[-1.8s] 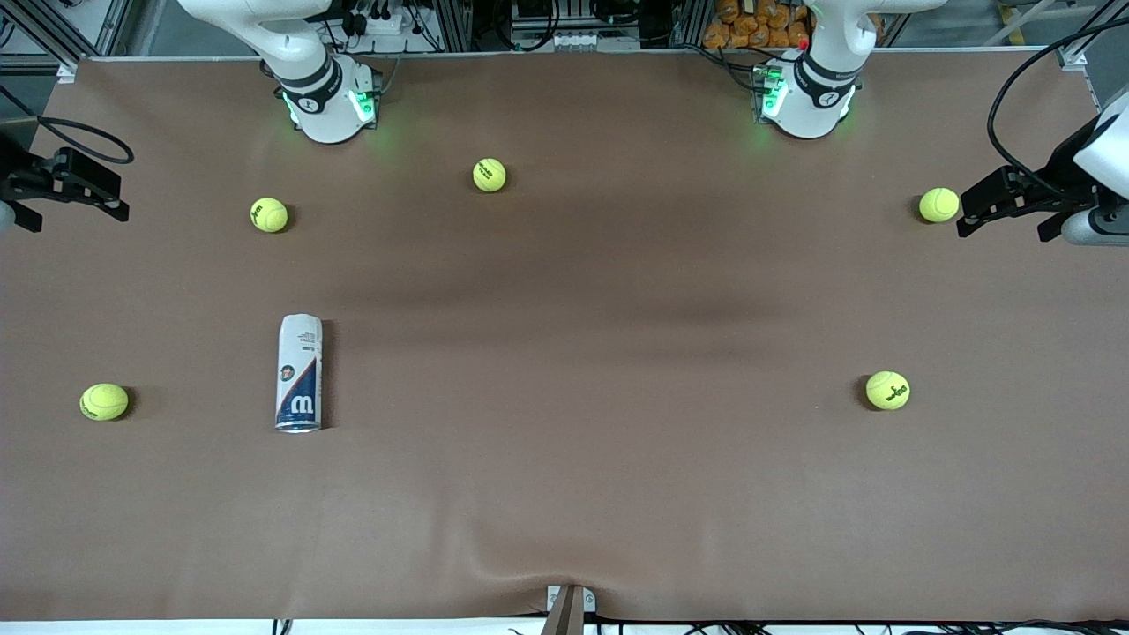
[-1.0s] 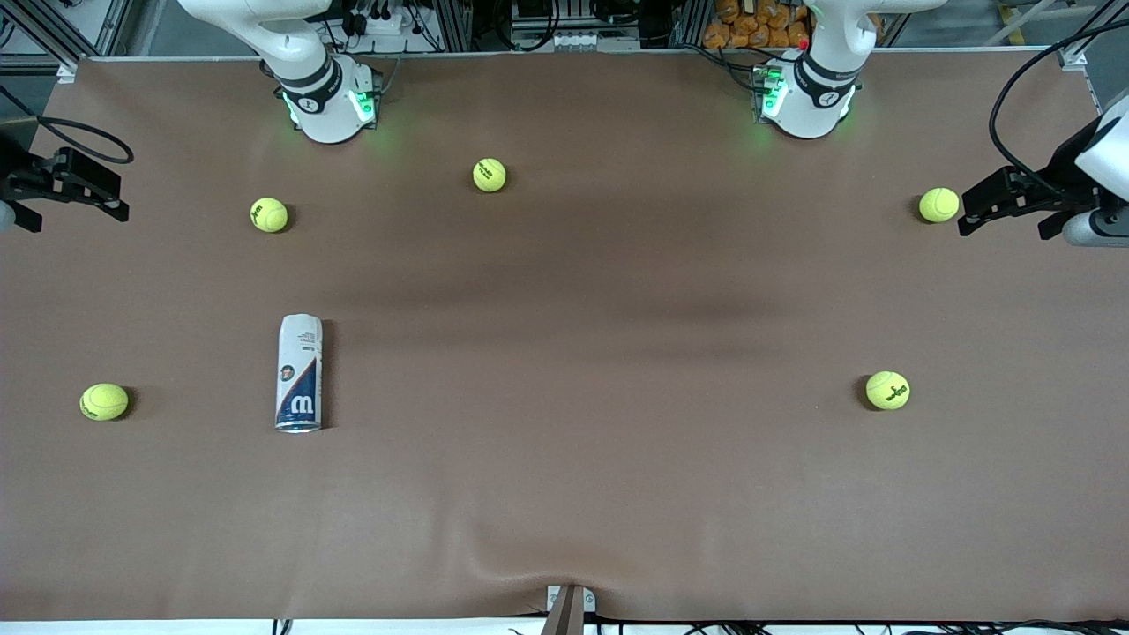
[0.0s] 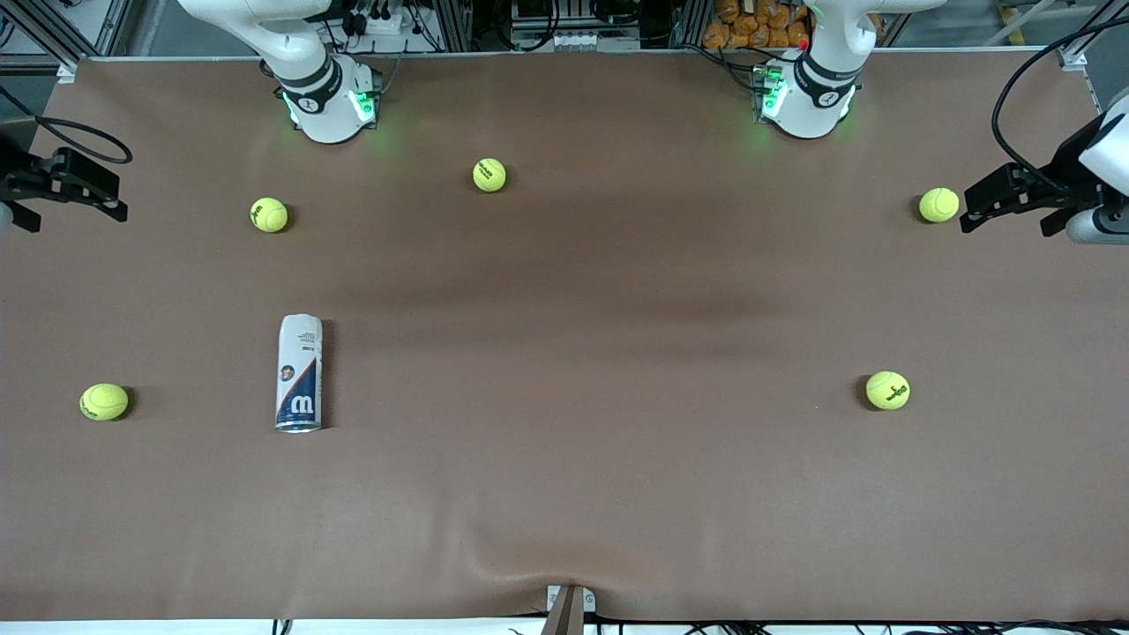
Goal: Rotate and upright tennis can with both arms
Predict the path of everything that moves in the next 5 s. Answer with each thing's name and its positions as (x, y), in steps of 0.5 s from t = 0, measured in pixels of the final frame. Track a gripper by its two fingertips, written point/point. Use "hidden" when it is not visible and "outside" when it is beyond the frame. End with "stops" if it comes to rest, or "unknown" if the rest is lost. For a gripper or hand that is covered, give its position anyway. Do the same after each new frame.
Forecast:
robot's right gripper: (41, 224)/(122, 214) (40, 224)/(121, 214) (40, 224)/(121, 214) (40, 224)/(121, 214) (40, 224)/(120, 214) (51, 235)/(130, 226) (166, 318)/(227, 307) (223, 330)/(277, 324) (252, 336)/(302, 332) (250, 338)/(301, 333) (258, 354)/(307, 348)

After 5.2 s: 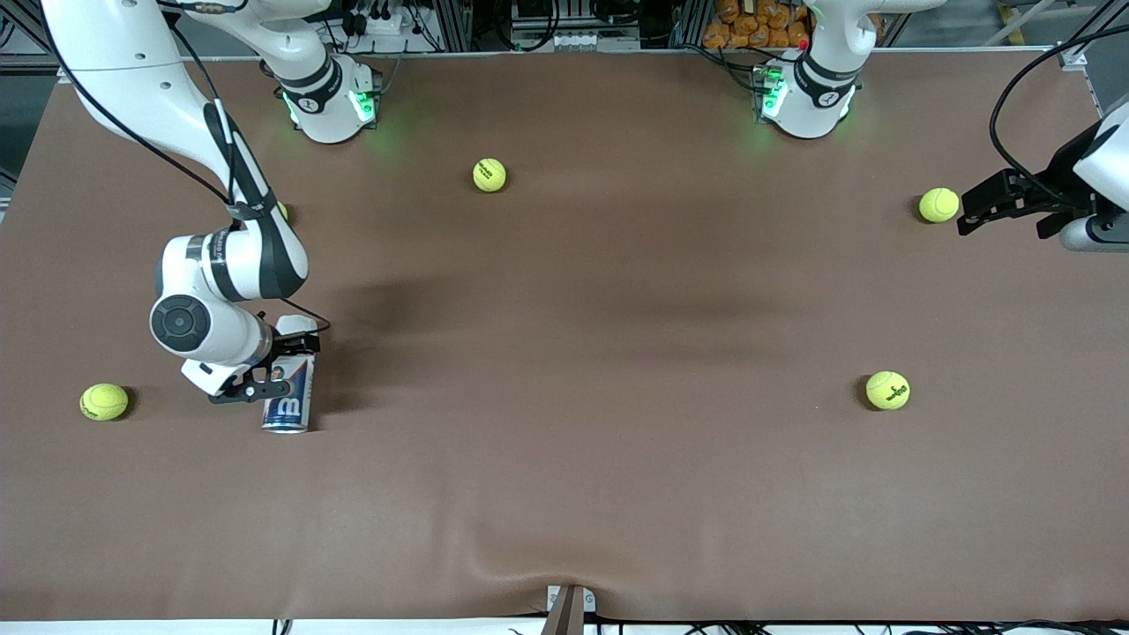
white and blue tennis can: (291, 374) (291, 374) (290, 377) (339, 387) (452, 362) (533, 316) (575, 297) (591, 287) (593, 293) (592, 277) (591, 260)
robot's left gripper: (963, 230)/(1036, 232) (962, 230)/(1035, 232) (962, 231)/(1034, 233) (961, 231)/(1034, 233) (961, 232)/(1034, 234) (961, 232)/(1033, 234) (946, 237)/(1014, 240) (923, 241)/(985, 246) (882, 245)/(929, 258) (826, 255)/(856, 269) (783, 259)/(796, 271)
robot's right gripper: (258, 356)/(306, 350) (263, 361)/(310, 356) (271, 363)/(303, 360) (322, 379)/(353, 370) (426, 361)/(450, 341) (507, 324)/(519, 299) (563, 307)/(563, 283) (577, 307)/(573, 274) (582, 297)/(578, 257) (462, 303)/(481, 257) (163, 268)/(239, 230)

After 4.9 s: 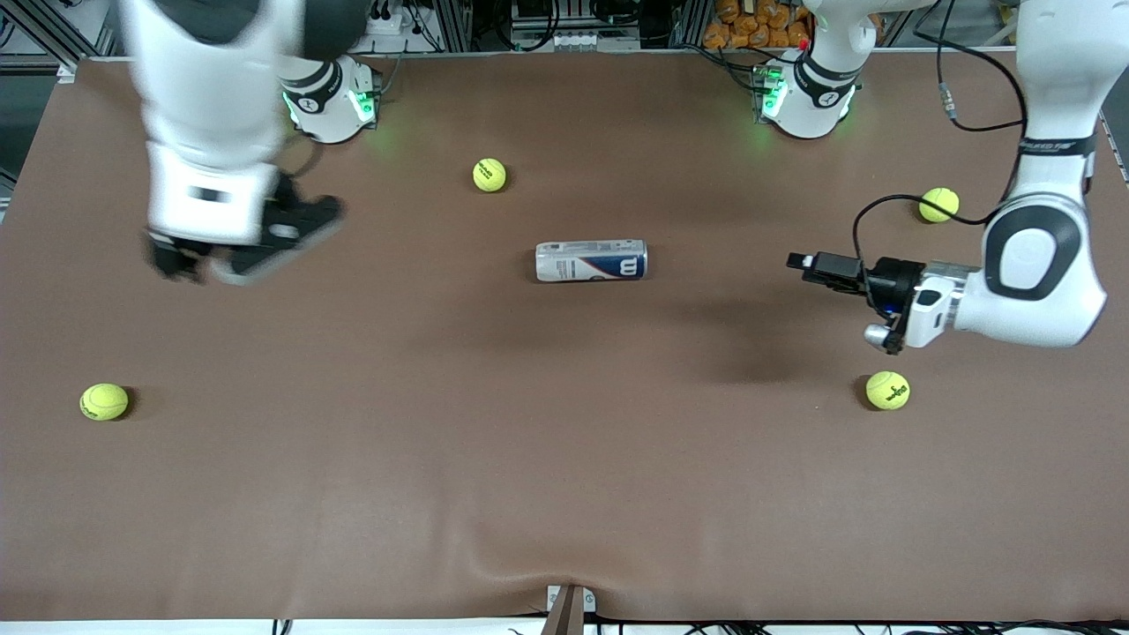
robot's left gripper: (789, 260)/(803, 272) (745, 250)/(752, 261) (702, 249)/(707, 258) (663, 256)/(670, 262) (646, 260)/(655, 265) (636, 266)/(644, 270) (629, 274)/(631, 275) (625, 284)/(625, 284) (610, 277)/(611, 276) stops
robot's right gripper: (203, 278)/(270, 237) (40, 240)/(140, 229) (42, 264)/(122, 268) (78, 277)/(155, 276) (71, 251)/(137, 251) (78, 235)/(145, 234) (67, 233)/(138, 228) stops

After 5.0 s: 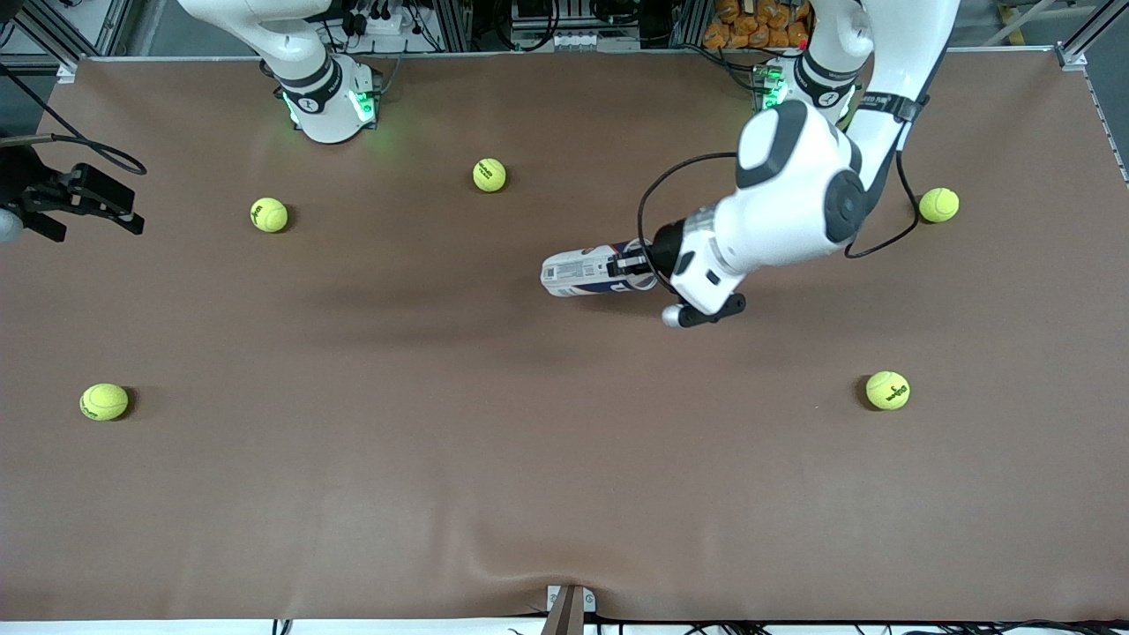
robot's left gripper: (609, 270)/(611, 269) (588, 253)/(590, 252) (578, 248)/(580, 248) (563, 251)/(565, 250) (555, 254)/(557, 254) (555, 258)/(557, 257) (544, 262)/(567, 256) (533, 263)/(572, 252) (530, 253)/(582, 238) (568, 280)/(625, 265) (646, 320)/(705, 309)

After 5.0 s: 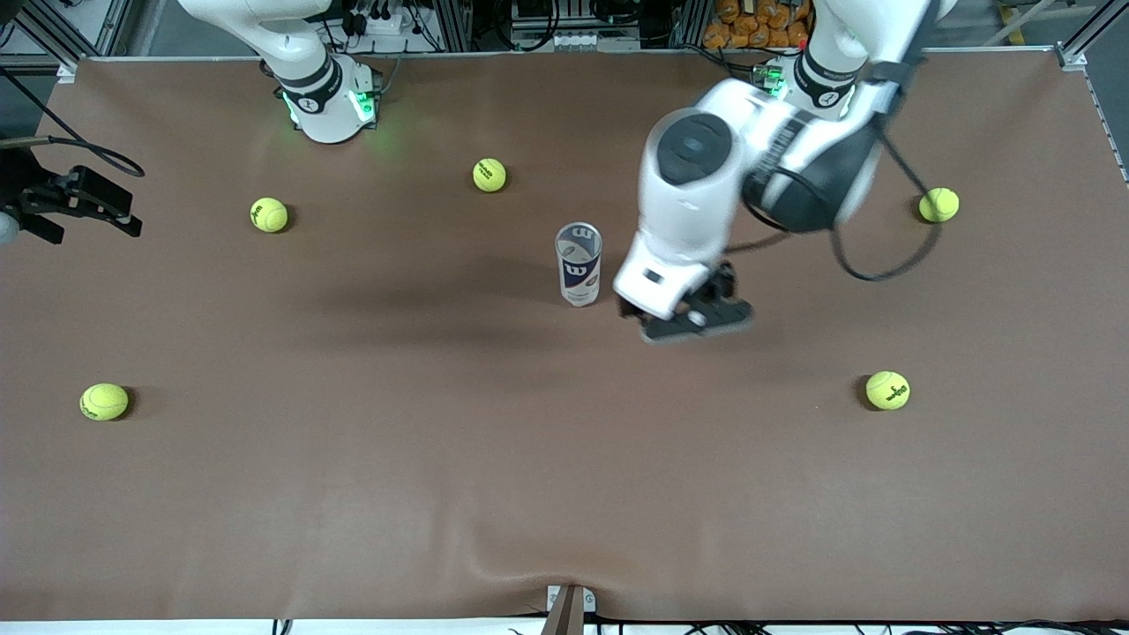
robot's left gripper: (645, 320)/(705, 308) (730, 359)/(792, 348) (782, 359)/(846, 350) (835, 353)/(903, 349) (895, 309)/(969, 309) (953, 235)/(1034, 236) (988, 201)/(1071, 203) (1001, 207)/(1081, 208) (989, 216)/(1066, 218) stops
robot's right gripper: (64, 237)/(136, 230) (64, 237)/(137, 230) (84, 228)/(155, 217) (84, 226)/(155, 214) (81, 228)/(152, 216) stops

